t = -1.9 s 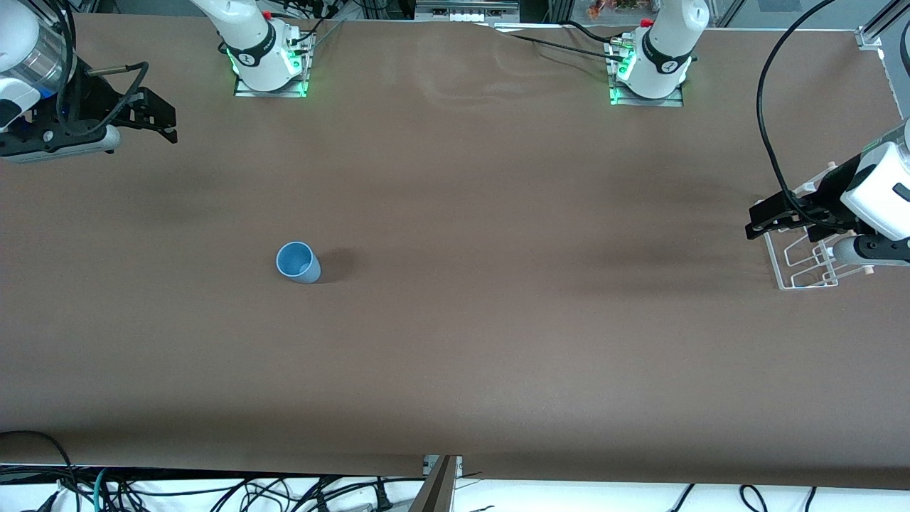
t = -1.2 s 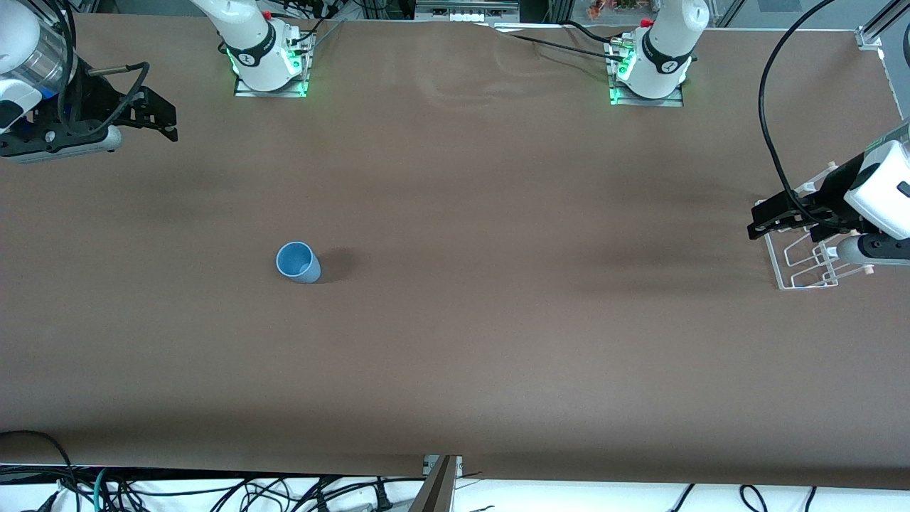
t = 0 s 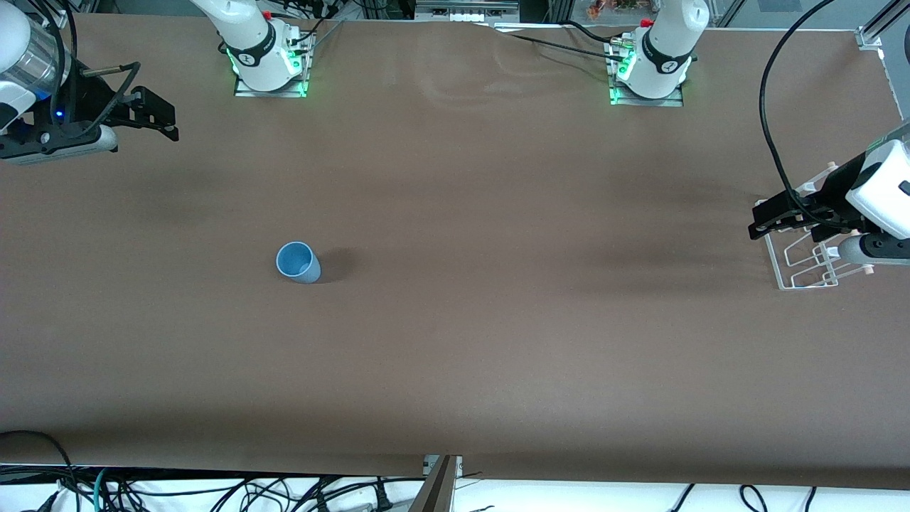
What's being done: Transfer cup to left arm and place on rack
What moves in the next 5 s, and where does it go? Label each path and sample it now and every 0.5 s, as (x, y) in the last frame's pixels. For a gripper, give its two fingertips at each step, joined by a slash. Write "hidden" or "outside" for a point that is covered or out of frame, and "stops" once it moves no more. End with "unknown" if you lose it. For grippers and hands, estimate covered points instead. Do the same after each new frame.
robot's left gripper: (752, 233)/(809, 235) (752, 233)/(810, 235) (753, 233)/(811, 235) (758, 234)/(815, 235) (753, 233)/(811, 235) (750, 228)/(808, 231) (734, 203)/(790, 206) (721, 193)/(774, 201) (711, 195)/(761, 210) (702, 197)/(748, 219) (678, 190)/(711, 227)
robot's right gripper: (118, 147)/(174, 137) (119, 146)/(174, 136) (119, 147)/(174, 137) (120, 147)/(175, 137) (172, 181)/(220, 176) (222, 217)/(266, 210) (239, 278)/(281, 270) (250, 287)/(290, 279) (254, 273)/(293, 265) (266, 266)/(294, 260) (289, 261)/(291, 261)

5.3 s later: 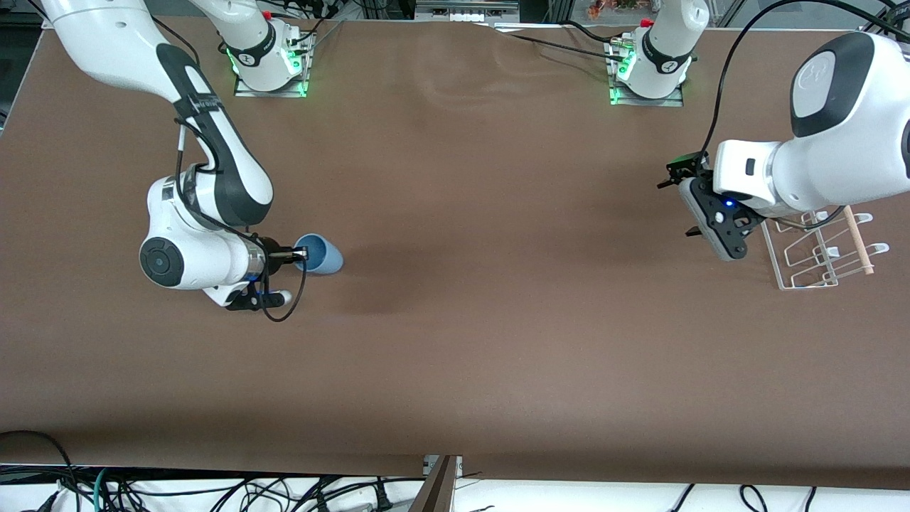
blue plastic cup: (318, 255) (421, 218) (512, 193) (540, 187) (540, 188) (539, 188) (538, 189) (559, 196) (586, 205) (658, 226) (743, 242)
robot's left gripper: (661, 186)/(687, 230) (626, 183)/(641, 233) (604, 189)/(607, 240) (574, 175)/(569, 225) (556, 174)/(552, 223) (542, 179)/(540, 226) (538, 183)/(537, 220) (537, 183)/(536, 219) (560, 189)/(560, 226) (667, 212)/(672, 248) (767, 230)/(773, 265)
robot's right gripper: (302, 254)/(304, 254) (403, 212)/(405, 212) (502, 175)/(504, 177) (528, 170)/(529, 172) (528, 171)/(529, 173) (526, 173)/(527, 175) (524, 172)/(529, 178) (516, 165)/(531, 188) (454, 170)/(478, 208) (332, 157)/(365, 182) (195, 139)/(238, 147)

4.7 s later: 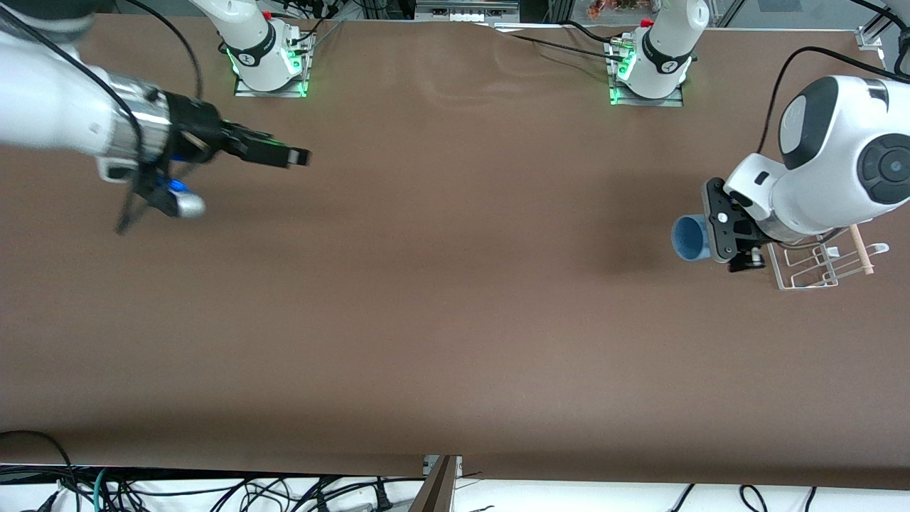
blue plastic cup: (701, 238) (781, 246) (803, 231) (823, 220) (836, 206) (845, 192) (848, 181) (842, 177) (846, 176) (835, 179) (818, 187)
robot's left gripper: (714, 220)/(720, 256) (812, 231)/(815, 268) (828, 220)/(816, 257) (846, 210)/(832, 245) (875, 198)/(862, 233) (886, 179)/(874, 213) (870, 171)/(858, 204) (862, 170)/(851, 201) (872, 169)/(860, 201) (858, 170)/(848, 200) (847, 174)/(838, 203)
robot's right gripper: (270, 142)/(305, 158) (146, 158)/(198, 165) (118, 180)/(176, 184) (103, 181)/(159, 183) (95, 182)/(151, 182) (94, 183)/(151, 182) (95, 182)/(152, 182) (102, 184)/(158, 183) stops

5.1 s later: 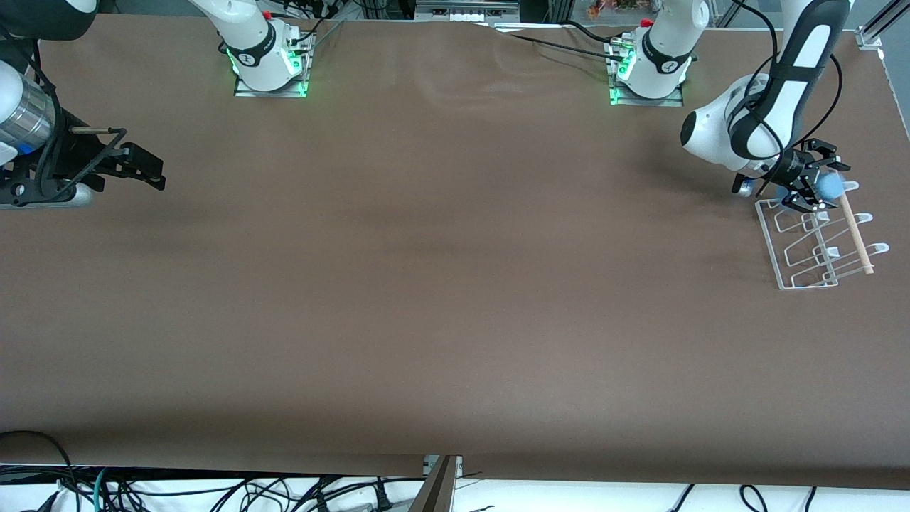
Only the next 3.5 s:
blue plastic cup: (815, 189) (788, 198) stops
robot's left gripper: (848, 172)/(837, 206) (854, 166)/(847, 206) (849, 159)/(866, 198) (804, 161)/(842, 192) (781, 176)/(831, 202) (791, 198)/(854, 219) (774, 185)/(831, 189) (775, 171)/(834, 174)

